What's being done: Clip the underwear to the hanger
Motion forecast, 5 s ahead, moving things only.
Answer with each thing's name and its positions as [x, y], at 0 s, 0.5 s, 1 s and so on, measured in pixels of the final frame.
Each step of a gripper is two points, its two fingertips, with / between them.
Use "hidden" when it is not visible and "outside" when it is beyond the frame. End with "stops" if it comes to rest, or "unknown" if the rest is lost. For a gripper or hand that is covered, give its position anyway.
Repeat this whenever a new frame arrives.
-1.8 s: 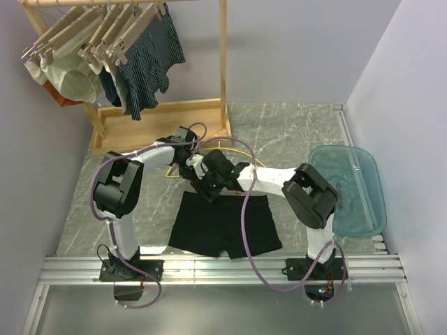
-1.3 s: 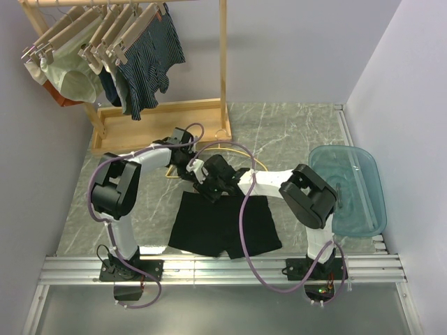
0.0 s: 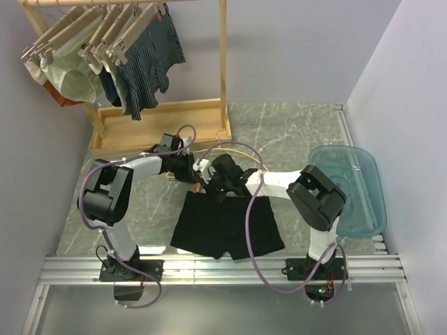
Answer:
robot's left gripper: [198, 181]/[201, 180] [197, 182]/[200, 181] [197, 181]/[199, 181] [196, 183]/[199, 182] [196, 183]/[198, 183] [196, 183]/[199, 183] [194, 186]/[199, 185] [192, 184]/[201, 183] [184, 178]/[198, 177] [190, 171]/[205, 173] [224, 175]/[239, 177]
robot's right gripper: [207, 197]/[207, 197] [208, 196]/[208, 196] [211, 194]/[211, 194] [210, 193]/[210, 193] [210, 194]/[210, 194] [211, 192]/[211, 192] [211, 192]/[211, 192] [211, 192]/[211, 192] [209, 196]/[212, 195] [225, 182]/[230, 179] [273, 190]/[279, 188]

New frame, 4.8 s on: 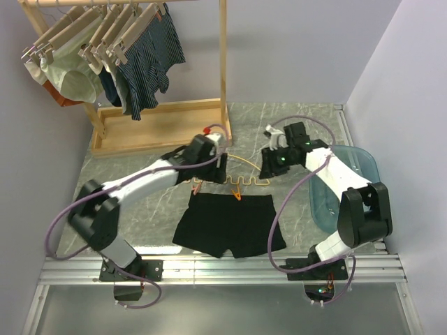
robot's left gripper: [210, 175]/[225, 179] [220, 185]/[238, 187] [224, 192]/[241, 193] [227, 190]/[244, 191] [230, 190]/[242, 191] [232, 190]/[239, 190] [232, 189]/[238, 189] [235, 189]/[239, 189] [236, 187]/[240, 186] stops
robot's right gripper: [259, 178]/[265, 176] [276, 193]/[283, 191] [276, 194]/[283, 192] [275, 194]/[282, 192] [275, 195]/[282, 193] [275, 198]/[281, 196] [271, 200]/[278, 198] [264, 192]/[268, 191] [266, 198]/[272, 197] [264, 199]/[264, 199] [265, 196]/[271, 195]

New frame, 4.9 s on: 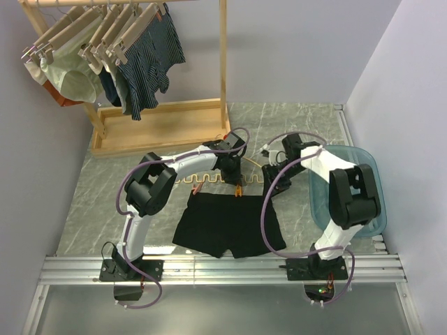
robot's left gripper: [238, 185]/[241, 184] [240, 183]/[242, 182] [240, 183]/[242, 183] [240, 182]/[242, 182] [236, 184]/[243, 183] [223, 166]/[244, 162] [187, 156]/[208, 155] [182, 158]/[203, 157] [183, 162]/[204, 160] [191, 170]/[205, 173] [196, 171]/[209, 176]
robot's right gripper: [263, 198]/[269, 196] [265, 203]/[268, 203] [258, 203]/[261, 203] [259, 199]/[259, 199] [259, 189]/[265, 188] [257, 180]/[263, 180] [238, 184]/[245, 181] [238, 190]/[246, 186] [239, 190]/[244, 188] [240, 188]/[245, 187] [242, 187]/[249, 184]

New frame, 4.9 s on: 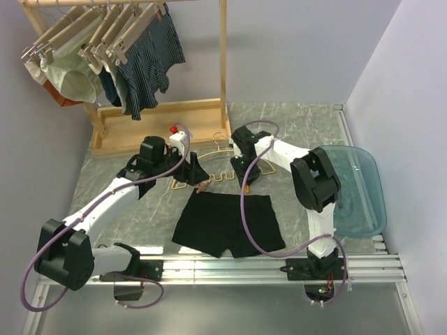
robot's left gripper: [196, 171]/[209, 177] [196, 170]/[209, 176] [196, 170]/[208, 176] [198, 178]/[208, 186] [223, 195]/[226, 205] [238, 190]/[239, 201] [236, 197]/[237, 202] [235, 199]/[236, 202] [233, 200]/[233, 201] [230, 199]/[231, 200] [229, 198]/[230, 199]
robot's right gripper: [242, 187]/[248, 185] [238, 189]/[250, 184] [238, 185]/[249, 182] [244, 183]/[244, 183] [244, 177]/[244, 177] [245, 180]/[245, 180] [245, 181]/[245, 181] [246, 181]/[246, 181] [247, 180]/[247, 180] [246, 181]/[246, 181] [246, 184]/[246, 184]

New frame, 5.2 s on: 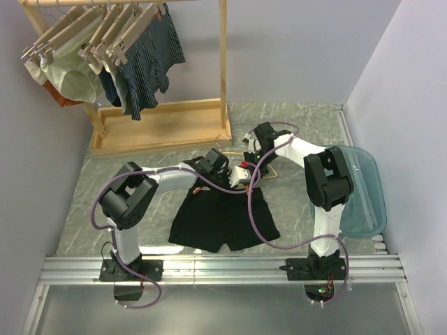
robot's left gripper: [228, 197]/[229, 198] [228, 196]/[229, 198] [227, 194]/[228, 198] [227, 180]/[229, 188] [207, 163]/[213, 171] [224, 188]/[227, 195] [226, 190]/[229, 196] [225, 192]/[228, 197] [220, 176]/[223, 181] [202, 159]/[211, 167] [185, 149]/[197, 157]
robot's right gripper: [246, 184]/[246, 184] [244, 184]/[247, 184] [241, 182]/[249, 182] [241, 178]/[253, 177] [244, 167]/[256, 163] [243, 183]/[254, 178] [240, 191]/[250, 187] [239, 189]/[248, 186] [239, 170]/[248, 166] [241, 154]/[251, 146] [240, 160]/[247, 153]

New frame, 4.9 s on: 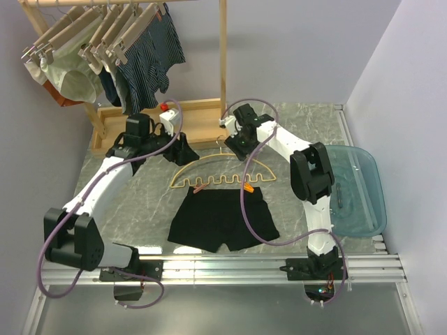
black underwear: [223, 219] [219, 214] [215, 190] [222, 184] [223, 183] [220, 182] [217, 183] [204, 166] [170, 128] [176, 106] [181, 87]
yellow wavy hanger: [223, 169] [221, 162] [220, 140] [218, 132] [212, 132] [204, 134] [196, 134] [182, 115] [155, 81] [161, 57] [166, 37]
pink clothespin: [200, 188] [193, 177] [192, 159] [198, 161] [199, 165] [194, 169] [191, 171] [179, 155] [154, 122] [160, 97] [164, 75]
orange clothespin: [247, 188] [244, 187] [242, 170] [248, 162] [249, 159] [245, 157] [240, 156] [219, 132] [181, 91] [185, 67] [189, 46]
robot's left gripper: [187, 149]/[199, 157] [171, 148]/[188, 155] [158, 134]/[178, 142] [150, 108]/[170, 122] [154, 116]/[171, 129] [164, 139]/[175, 149] [170, 151]/[171, 152] [159, 134]/[161, 135] [134, 105]/[136, 105] [140, 76]/[142, 76] [149, 58]/[151, 59]
robot's right gripper: [240, 160]/[248, 151] [243, 158]/[243, 158] [248, 131]/[248, 131] [254, 126]/[254, 126] [250, 114]/[250, 114] [245, 113]/[245, 113] [237, 111]/[237, 111] [233, 111]/[247, 86] [253, 100]/[275, 77] [266, 96]/[291, 74] [266, 96]/[291, 74]

